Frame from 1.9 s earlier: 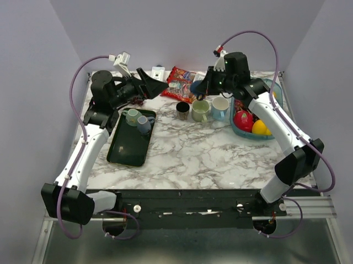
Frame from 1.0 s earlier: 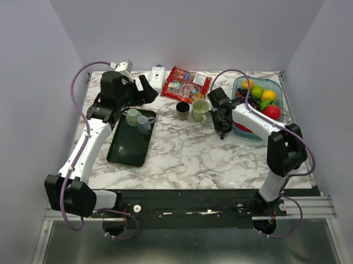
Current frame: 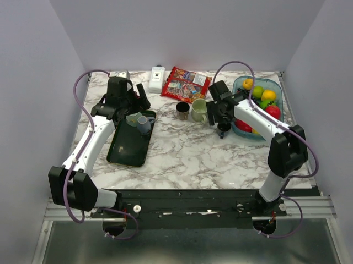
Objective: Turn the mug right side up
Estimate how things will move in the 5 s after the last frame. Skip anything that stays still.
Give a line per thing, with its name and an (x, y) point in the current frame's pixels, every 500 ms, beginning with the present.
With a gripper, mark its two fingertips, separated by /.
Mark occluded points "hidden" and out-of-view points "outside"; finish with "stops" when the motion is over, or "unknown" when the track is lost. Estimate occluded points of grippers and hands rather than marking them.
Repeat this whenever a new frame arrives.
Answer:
teal green patterned mug: (133, 117) (133, 117) (133, 117) (133, 117) (132, 126) (130, 135) (129, 139) (133, 140) (136, 138) (137, 135) (136, 132)
grey-blue mug: (145, 124) (145, 124) (145, 124) (145, 124) (142, 135) (139, 144) (138, 149) stops
robot's left gripper: (132, 109)/(149, 104) (121, 119)/(137, 111) (114, 117)/(129, 109) (113, 116)/(125, 110) (115, 123)/(124, 118) (112, 133)/(123, 127) (114, 135)/(120, 132) (113, 140)/(124, 135) (120, 144)/(131, 139) (125, 136)/(141, 135) (123, 129)/(140, 130)
robot's right gripper: (213, 124)/(227, 122) (214, 109)/(232, 108) (214, 109)/(233, 108) (215, 109)/(233, 109) (215, 110)/(233, 109) (214, 110)/(232, 110) (213, 111)/(231, 110) (211, 111)/(229, 110) (210, 112)/(228, 111) stops

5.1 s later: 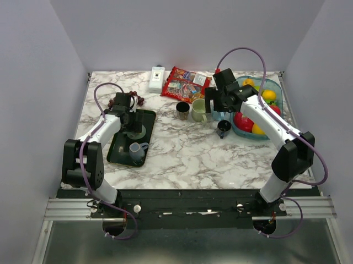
teal green patterned mug: (136, 131) (135, 130) (133, 131) (132, 131) (132, 131) (134, 130) (137, 129) (136, 126) (138, 103) (158, 69) (169, 49)
robot's left gripper: (123, 129)/(139, 131) (126, 125)/(142, 129) (125, 128)/(139, 127) (122, 128)/(139, 124) (121, 133)/(138, 131) (127, 133)/(140, 132) (133, 133)/(138, 133) (135, 130)/(135, 130) (137, 110)/(137, 110) (157, 79)/(157, 79) (168, 61)/(168, 61)
robot's right gripper: (208, 110)/(225, 109) (205, 107)/(223, 105) (205, 108)/(222, 106) (204, 109)/(222, 107) (205, 111)/(222, 109) (205, 111)/(222, 109) (205, 112)/(222, 111) (205, 112)/(222, 111) (202, 110)/(218, 109) (182, 90)/(192, 87) (174, 73)/(177, 71)

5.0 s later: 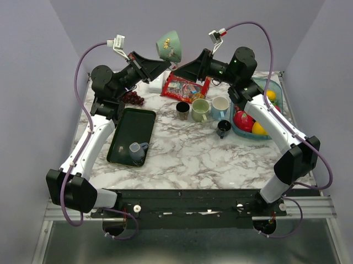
teal green patterned mug: (169, 47) (172, 48) (170, 48) (181, 53) (200, 115) (205, 126) (207, 131) stops
robot's left gripper: (169, 61)/(169, 61) (173, 63)/(173, 63) (173, 63)/(173, 63) (167, 75)/(177, 75) (140, 91)/(158, 88) (136, 98)/(154, 94) (135, 99)/(153, 94) (135, 103)/(153, 98) (142, 126)/(160, 121) (148, 138)/(165, 141) (145, 140)/(155, 147)
robot's right gripper: (174, 72)/(177, 70) (175, 67)/(176, 66) (175, 66)/(175, 66) (185, 70)/(185, 70) (205, 126)/(205, 126) (212, 142)/(212, 142) (208, 141)/(212, 141) (202, 137)/(216, 135) (199, 118)/(215, 115) (203, 121)/(219, 118) (202, 122)/(218, 120)

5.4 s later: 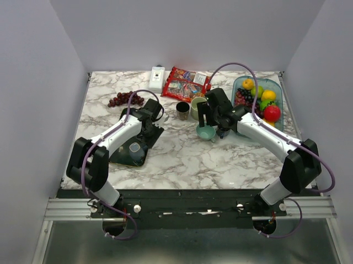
grey-blue mug: (137, 151) (137, 151) (137, 151) (138, 141) (150, 125) (169, 117) (170, 122) (170, 126) (170, 129) (171, 130) (178, 124)
robot's left gripper: (142, 142)/(151, 147) (141, 142)/(147, 147) (140, 144)/(142, 145) (135, 137)/(137, 138) (151, 115)/(153, 115) (170, 104)/(172, 105) (172, 109)/(173, 111) (172, 113)/(173, 115) (172, 116)/(173, 117) (164, 103)/(175, 117) (145, 89)/(164, 96)
robot's right gripper: (201, 121)/(217, 119) (200, 122)/(215, 120) (200, 122)/(215, 120) (199, 121)/(215, 118) (183, 113)/(196, 107) (172, 111)/(180, 101) (172, 111)/(174, 105) (173, 120)/(174, 110) (174, 116)/(174, 116) (176, 119)/(176, 119) (185, 115)/(185, 115)

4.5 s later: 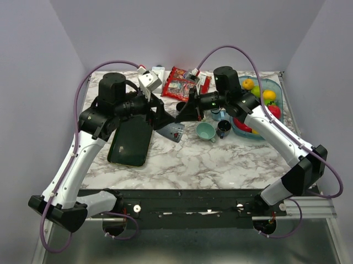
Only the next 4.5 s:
grey-blue mug: (171, 131) (178, 124) (182, 128) (180, 133) (180, 135) (180, 132) (181, 131) (184, 130) stops
robot's left gripper: (165, 104)/(175, 118) (146, 89)/(165, 97) (141, 93)/(161, 97) (140, 97)/(159, 101) (141, 102)/(160, 105) (147, 108)/(165, 113) (149, 111)/(166, 116) (149, 112)/(166, 117) (145, 113)/(163, 116) (130, 107)/(151, 108)
robot's right gripper: (176, 119)/(176, 119) (184, 115)/(184, 115) (191, 122)/(191, 122) (188, 130)/(188, 130) (190, 132)/(190, 132) (188, 129)/(191, 135) (189, 127)/(193, 134) (191, 123)/(196, 132) (202, 112)/(210, 125) (247, 100)/(262, 115)

